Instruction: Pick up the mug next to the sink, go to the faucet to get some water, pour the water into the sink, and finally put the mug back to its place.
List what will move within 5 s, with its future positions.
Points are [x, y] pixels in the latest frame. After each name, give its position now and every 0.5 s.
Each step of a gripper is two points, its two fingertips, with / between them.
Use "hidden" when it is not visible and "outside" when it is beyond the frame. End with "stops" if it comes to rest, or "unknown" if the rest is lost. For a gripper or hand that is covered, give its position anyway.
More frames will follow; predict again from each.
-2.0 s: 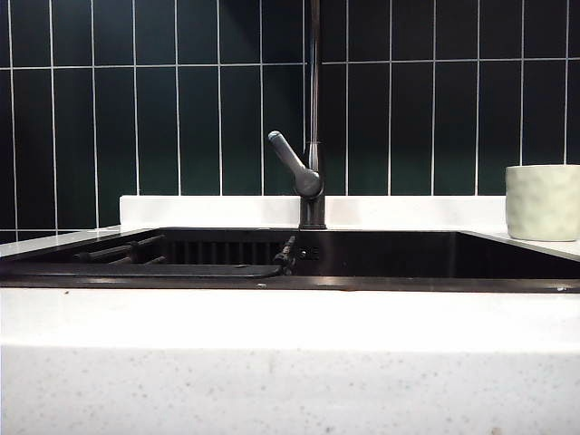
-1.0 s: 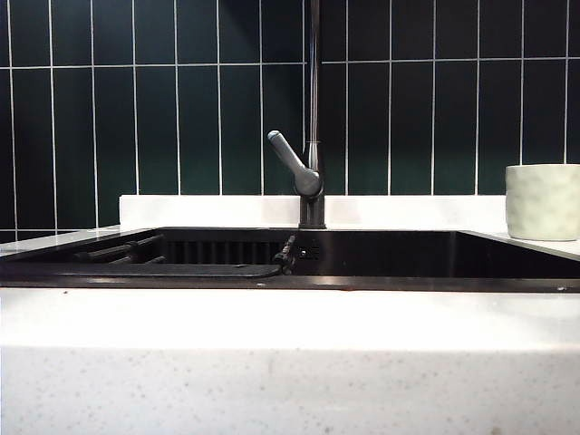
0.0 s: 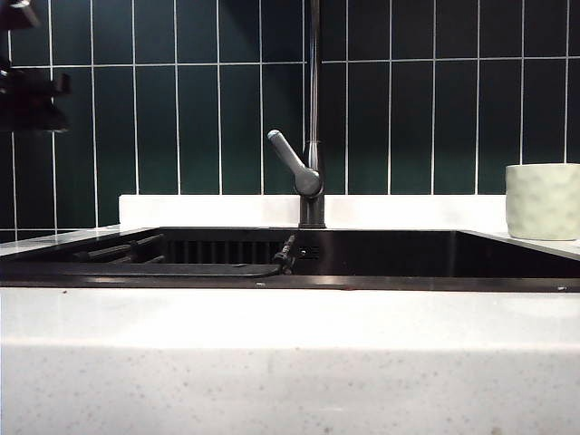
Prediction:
pale green dimpled mug: [546, 202] [546, 202] [546, 202] [546, 202] [546, 202] [546, 202] [550, 201] [546, 193] [543, 170] [437, 108] [353, 80]
robot's left gripper: [55, 123]/[67, 123] [81, 140]/[97, 140] [87, 147]/[103, 147] [114, 144]/[129, 143] [117, 144]/[132, 143] [120, 144]/[135, 142] [122, 144]/[137, 142] [133, 143]/[147, 139] [159, 113]/[172, 108] [183, 118]/[194, 113] [218, 135]/[231, 127]
robot's right gripper: outside outside outside outside outside outside outside outside outside [474, 102]/[477, 103] [383, 78]/[386, 79]

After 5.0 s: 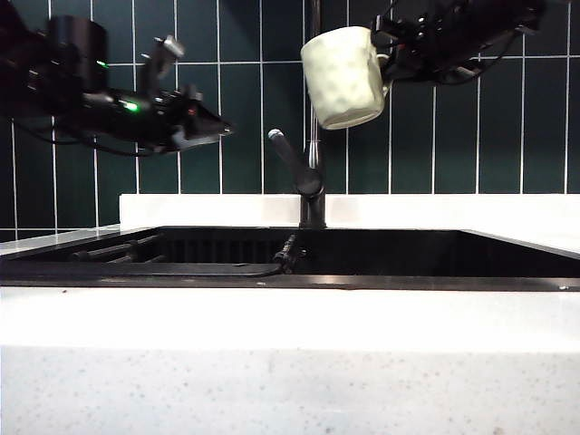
pale green dimpled mug: [344, 78] [328, 76] [329, 62] [329, 65] [328, 66] [328, 70] [327, 73] [354, 105] [407, 147] [437, 154] [440, 148]
robot's left gripper: [223, 135]/[235, 128] [248, 139]/[262, 133] [266, 132]/[279, 125] [280, 143]/[288, 133] [282, 149]/[291, 139] [276, 151]/[287, 144] [270, 144]/[280, 141] [257, 101]/[257, 101] [206, 30]/[207, 29] [102, 69]/[103, 68] [48, 33]/[49, 33]
robot's right gripper: [380, 79]/[383, 80] [366, 75]/[368, 77] [365, 65]/[368, 66] [365, 70]/[367, 71] [363, 69]/[366, 70] [361, 69]/[364, 70] [361, 73]/[364, 74] [385, 87]/[387, 87] [399, 111]/[401, 109] [406, 111]/[406, 108] [402, 106]/[401, 103]

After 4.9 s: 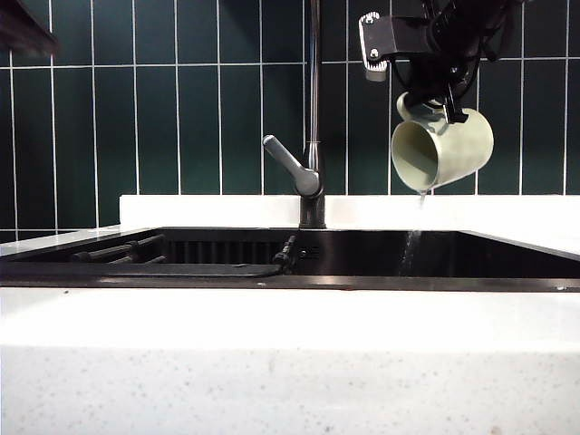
pale green dimpled mug: [441, 147] [439, 153] [473, 129] [531, 178] [548, 195] [558, 202] stops
robot's left gripper: [57, 46]/[59, 46] [16, 41]/[17, 41] [8, 37]/[9, 37] [6, 44]/[7, 44] [5, 48]/[6, 48] [4, 54]/[5, 54] outside outside outside outside outside
robot's right gripper: [401, 103]/[401, 100] [413, 112]/[414, 109] [507, 97]/[510, 96] outside outside outside outside outside outside outside outside

